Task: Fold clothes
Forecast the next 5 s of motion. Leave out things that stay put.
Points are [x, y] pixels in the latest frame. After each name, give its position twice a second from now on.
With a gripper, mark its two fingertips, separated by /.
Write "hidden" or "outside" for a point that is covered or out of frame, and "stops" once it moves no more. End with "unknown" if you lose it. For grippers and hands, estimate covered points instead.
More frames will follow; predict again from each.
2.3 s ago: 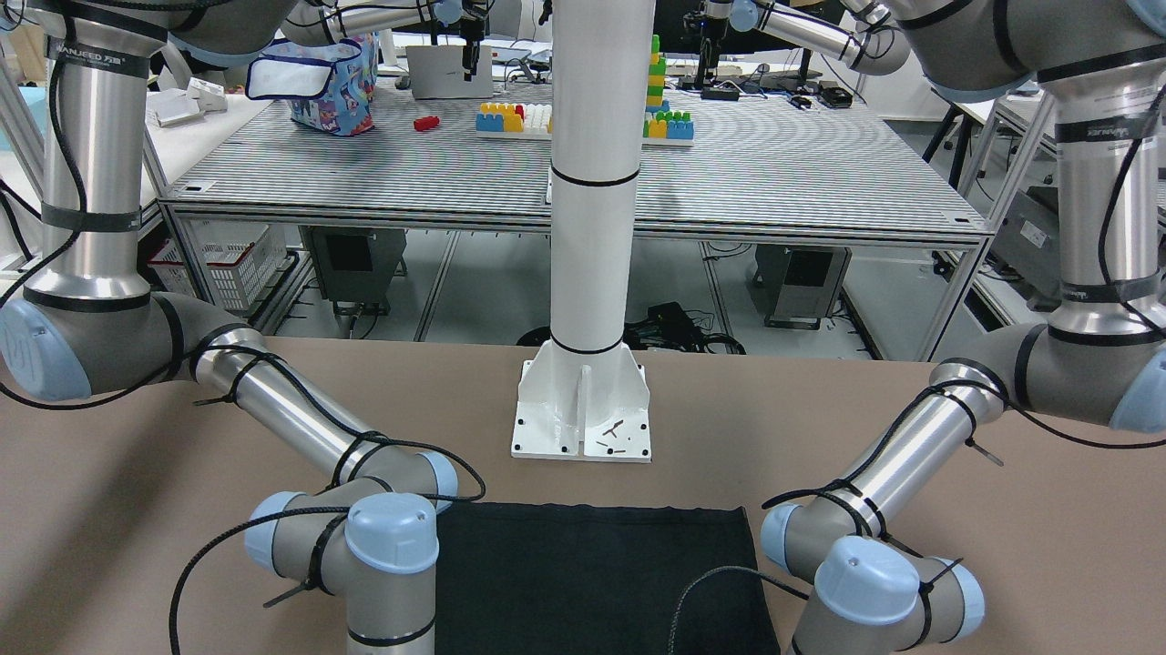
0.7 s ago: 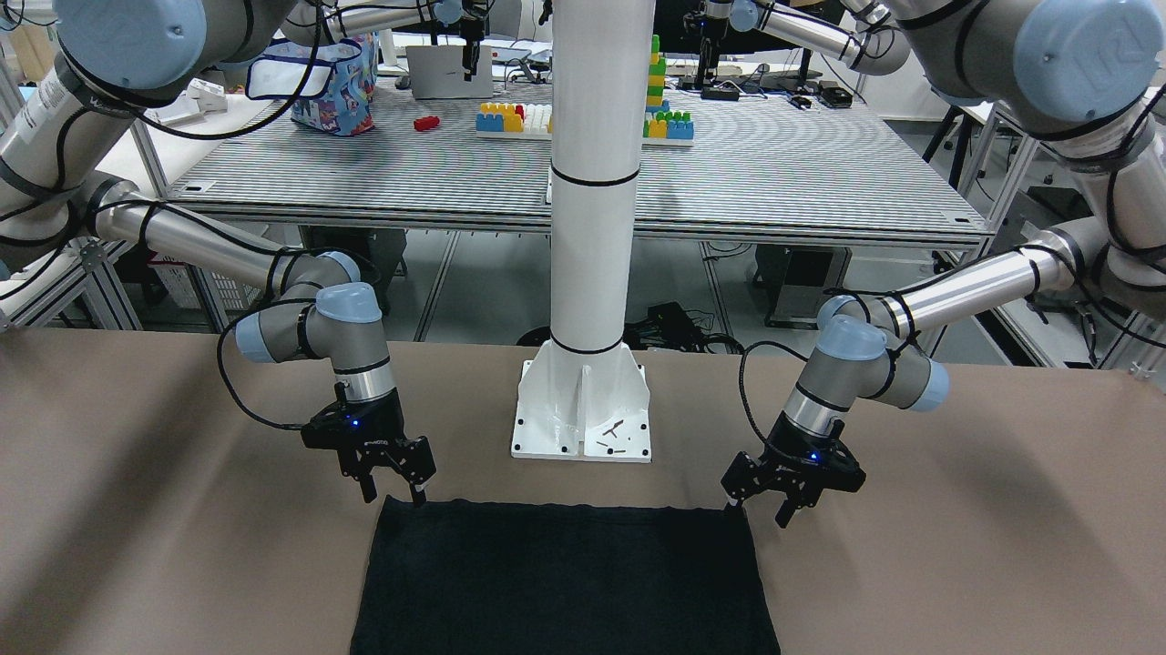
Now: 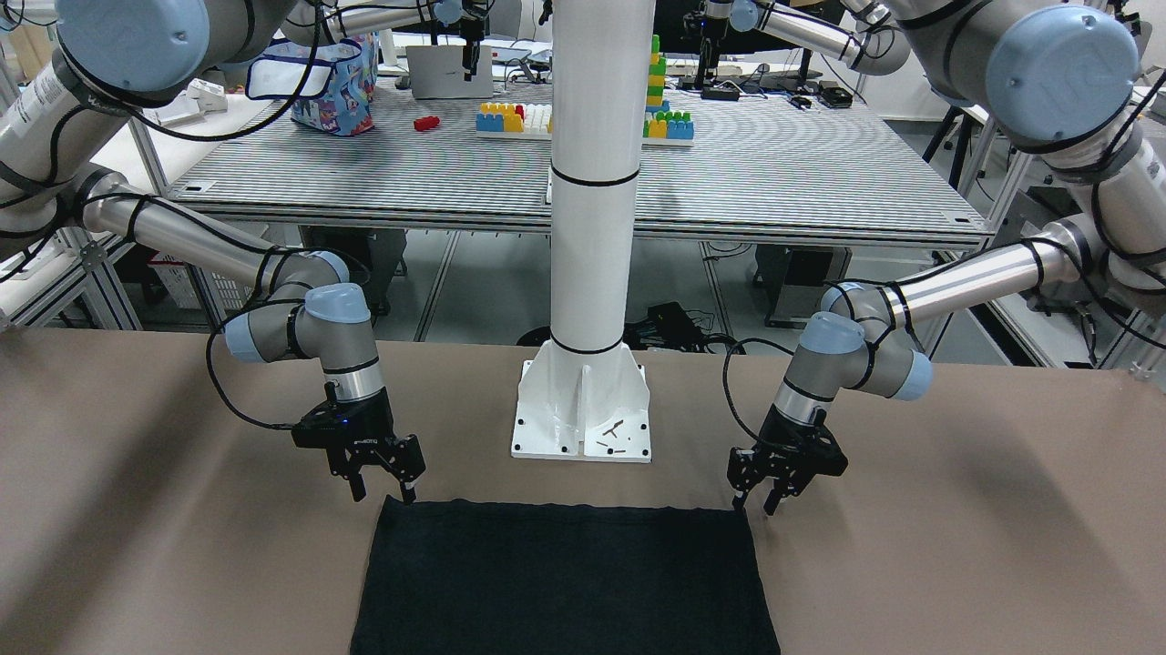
left gripper: [359, 500]/[410, 502] [360, 499]/[411, 502] [361, 499]/[412, 502] [361, 499]/[412, 502] [361, 500]/[412, 502] [357, 504]/[404, 505] [354, 508]/[395, 508] [366, 509]/[391, 509] [377, 511]/[387, 511] [377, 518]/[385, 518] [375, 527]/[383, 527]
right gripper: [736, 508]/[769, 513] [729, 507]/[757, 512] [724, 506]/[747, 511] [730, 509]/[744, 513] [736, 513]/[742, 515] [736, 513]/[741, 515] [736, 513]/[741, 515] [735, 513]/[741, 515] [734, 513]/[740, 515] [734, 519]/[740, 520] [734, 525]/[741, 527]

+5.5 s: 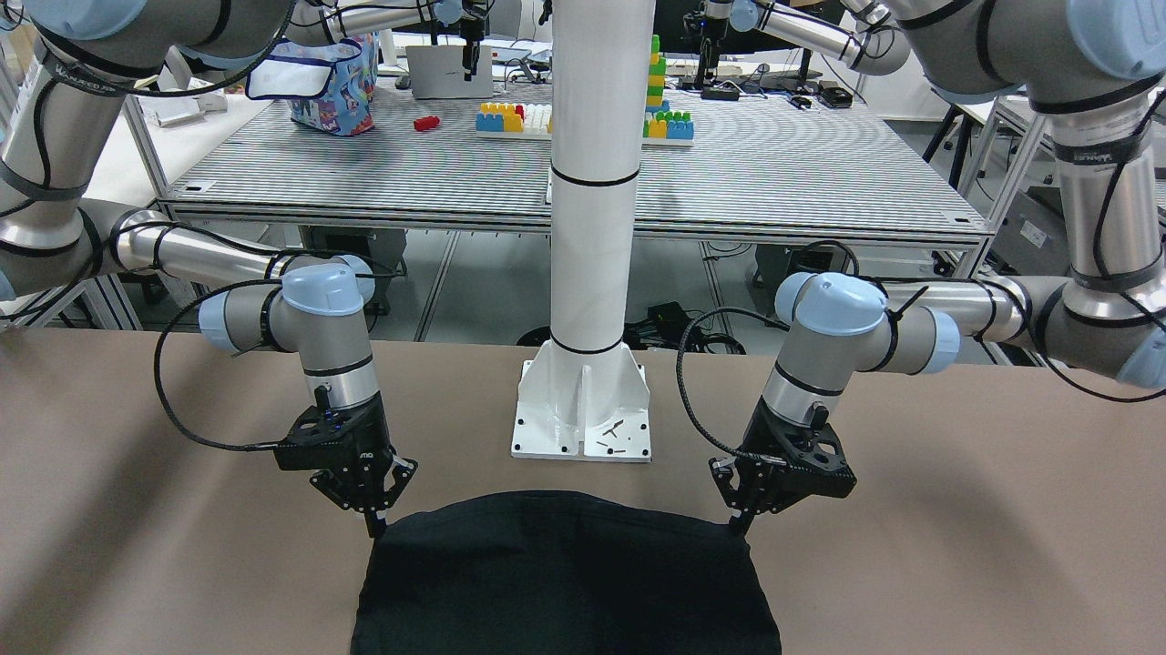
black T-shirt: [565, 580] [572, 556] [579, 531] [585, 513] [583, 542] [580, 571] [582, 587] [587, 591] stops
left gripper: [373, 535]/[381, 535] [389, 467]/[395, 465] [404, 398]/[410, 396] [414, 347]/[420, 343] [391, 413]/[398, 410] [369, 478]/[375, 476] [357, 511]/[364, 509] outside outside outside outside
right gripper: [734, 531]/[741, 533] [737, 464]/[744, 467] [741, 397]/[747, 400] [747, 350]/[753, 353] [775, 438]/[782, 442] [804, 527]/[812, 531] [818, 571]/[827, 575] outside outside outside outside

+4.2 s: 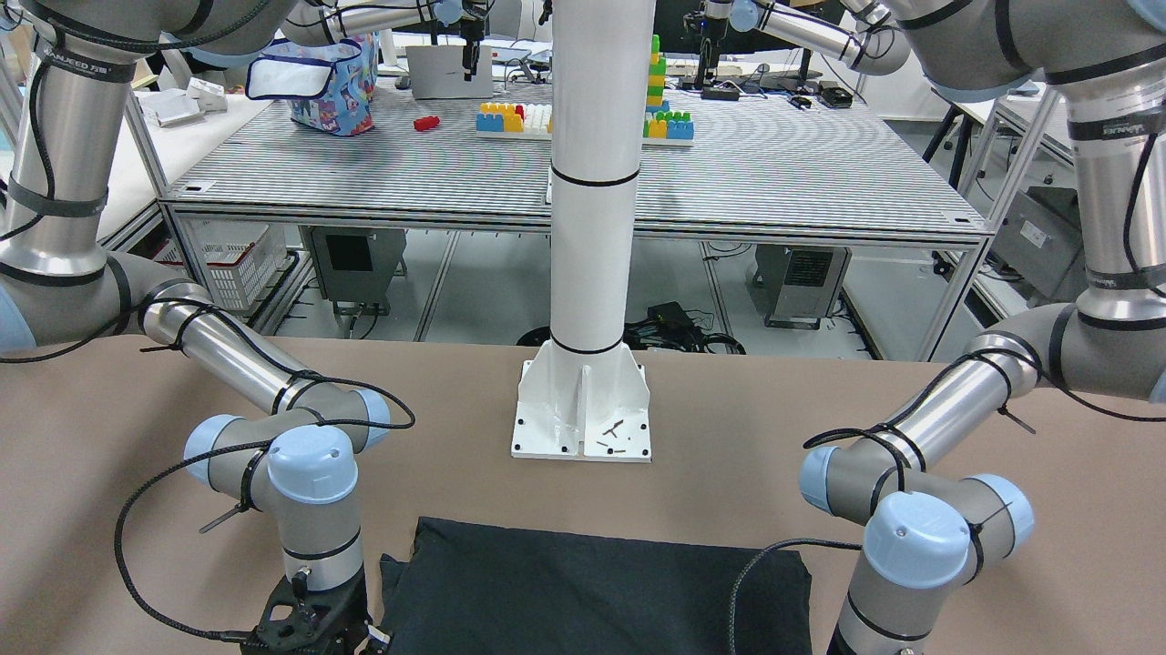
black T-shirt: [594, 595] [594, 595] [594, 595] [594, 595] [594, 595] [597, 595] [602, 594] [598, 595] [585, 598] [579, 606] [575, 614]

